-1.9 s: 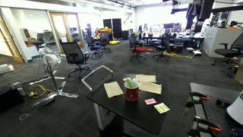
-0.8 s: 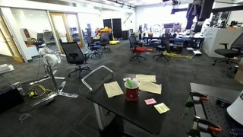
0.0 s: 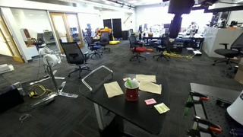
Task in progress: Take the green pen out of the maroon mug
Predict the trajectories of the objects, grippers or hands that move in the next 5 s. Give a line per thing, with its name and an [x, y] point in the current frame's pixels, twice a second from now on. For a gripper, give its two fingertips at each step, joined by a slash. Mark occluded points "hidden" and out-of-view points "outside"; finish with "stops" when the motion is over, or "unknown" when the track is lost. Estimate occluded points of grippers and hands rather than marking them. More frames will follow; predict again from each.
gripper: [168, 43]/[168, 48] [158, 55]/[151, 61] [147, 60]/[137, 64] [139, 66]/[128, 69] [136, 69]/[128, 73] [136, 69]/[128, 74] [137, 72]/[129, 77] [135, 76]/[131, 79] [136, 79]/[132, 81] [135, 81]/[132, 83] [135, 82]/[131, 85]

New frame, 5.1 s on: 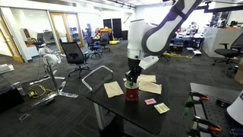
green pen: [132, 88] [132, 88] [132, 88] [131, 87] [131, 81] [132, 73] [133, 66] [133, 60] [133, 60] [129, 62] [129, 64]
gripper: [134, 82]/[131, 85] [133, 84]/[130, 86] [132, 85]/[130, 86] [130, 85]/[130, 86] [129, 77]/[129, 77] [129, 64]/[128, 64] [133, 57]/[133, 58] [134, 58]/[133, 58] [133, 58]/[133, 59] [129, 60]/[129, 60] [129, 62]/[129, 63]

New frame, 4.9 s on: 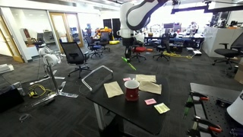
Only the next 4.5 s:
green pen: [129, 64] [129, 69] [130, 74] [131, 77] [131, 80] [130, 81] [128, 83] stops
gripper: [129, 62]/[128, 62] [128, 67]/[128, 67] [129, 72]/[129, 72] [130, 76]/[130, 76] [131, 79]/[131, 80] [130, 80]/[129, 80] [127, 78]/[127, 79] [125, 73]/[123, 77] [123, 62]/[120, 67] [127, 53]/[124, 57]

